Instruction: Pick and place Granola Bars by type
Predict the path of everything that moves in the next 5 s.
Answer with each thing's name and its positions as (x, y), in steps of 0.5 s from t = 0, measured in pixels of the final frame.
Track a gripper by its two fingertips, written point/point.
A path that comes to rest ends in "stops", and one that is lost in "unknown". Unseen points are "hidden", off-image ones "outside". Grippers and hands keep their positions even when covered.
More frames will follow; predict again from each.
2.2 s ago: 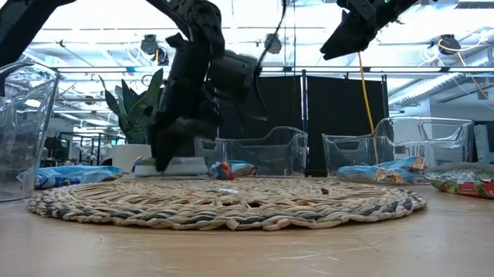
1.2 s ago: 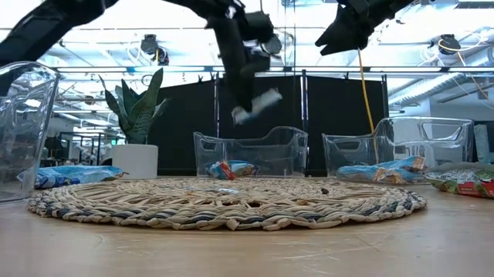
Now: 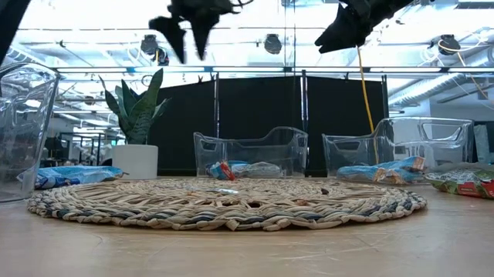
blue granola bar: (71, 176) (71, 176) (71, 176) (91, 171) (181, 94) (238, 87) (252, 138) (238, 165) stops
robot's left gripper: (184, 67)/(202, 64) (92, 109)/(114, 117) (52, 163)/(76, 171) (53, 180)/(59, 181) (167, 101)/(168, 101) (230, 91)/(230, 91) (244, 143)/(244, 143) (238, 151)/(243, 151) (221, 110)/(235, 100) (214, 122)/(239, 117) (214, 167)/(247, 162)
robot's right gripper: (317, 43)/(321, 50) (317, 42)/(320, 48) (317, 42)/(320, 48) (313, 35)/(316, 41) (311, 31)/(315, 38) (320, 41)/(324, 50) (342, 43)/(346, 58) (293, 29)/(298, 47) (276, 41)/(286, 57) (304, 6)/(308, 21) outside/(325, 12)

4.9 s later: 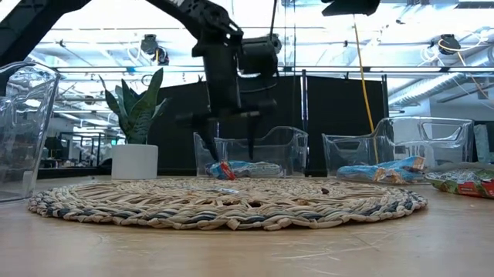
red and silver granola bar: (222, 171) (224, 170) (229, 150) (213, 93) (161, 18) hidden hidden hidden hidden hidden hidden
green and red granola bar: (465, 181) (465, 181) (465, 181) (465, 181) (465, 181) (465, 181) (465, 181) (465, 181) (465, 181) (459, 166) (449, 140)
round woven placemat: (227, 202) (235, 202) (240, 202) stops
robot's left gripper: (215, 160)/(247, 156) (212, 178)/(233, 176) (232, 169)/(235, 169) (233, 97)/(235, 96) (146, 1)/outside outside outside outside outside outside outside
robot's right gripper: outside/(323, 13) (334, 3)/(333, 19) (415, 62)/(388, 69) (464, 114)/(406, 113) (477, 146)/(415, 141) outside/(449, 173) outside/(443, 167) outside/(431, 169) outside/(429, 178) (480, 192)/(429, 182) (460, 187)/(458, 187)

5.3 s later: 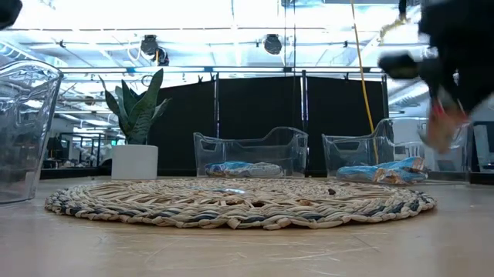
robot's right gripper: (444, 141)/(444, 141) outside outside outside outside outside outside/(492, 79) outside outside outside outside

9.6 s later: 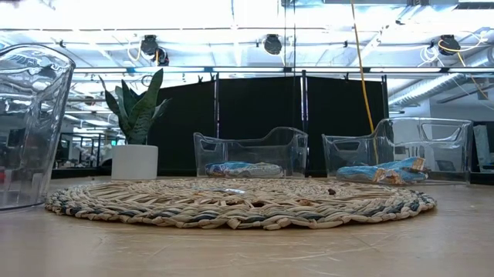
robot's left gripper: outside outside outside outside outside (104, 3)/outside (105, 30)/outside (102, 41)/(56, 2) (99, 46)/(57, 13) (100, 58)/(60, 26) (94, 54)/(47, 20)
robot's right gripper: outside outside outside outside outside outside/(386, 17) (409, 24)/(391, 47) (409, 36)/(392, 57) (411, 45)/(394, 64) (411, 48)/(394, 68) (411, 54)/(395, 73)

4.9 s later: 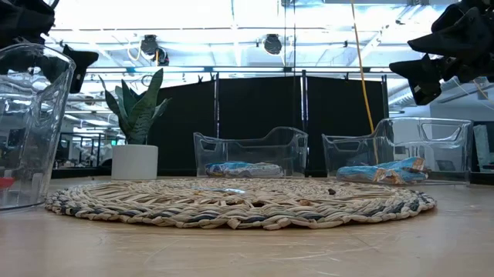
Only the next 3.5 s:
robot's left gripper: (97, 57)/(53, 23) (95, 58)/(46, 24) (103, 81)/(63, 53) (112, 90)/(86, 62) (114, 85)/(87, 55) (114, 85)/(87, 54) (111, 70)/(82, 36) (111, 49)/(80, 11)
robot's right gripper: (411, 53)/(395, 72) (407, 81)/(394, 96) (404, 109)/(395, 120) (402, 105)/(393, 115) (399, 89)/(389, 101) stops

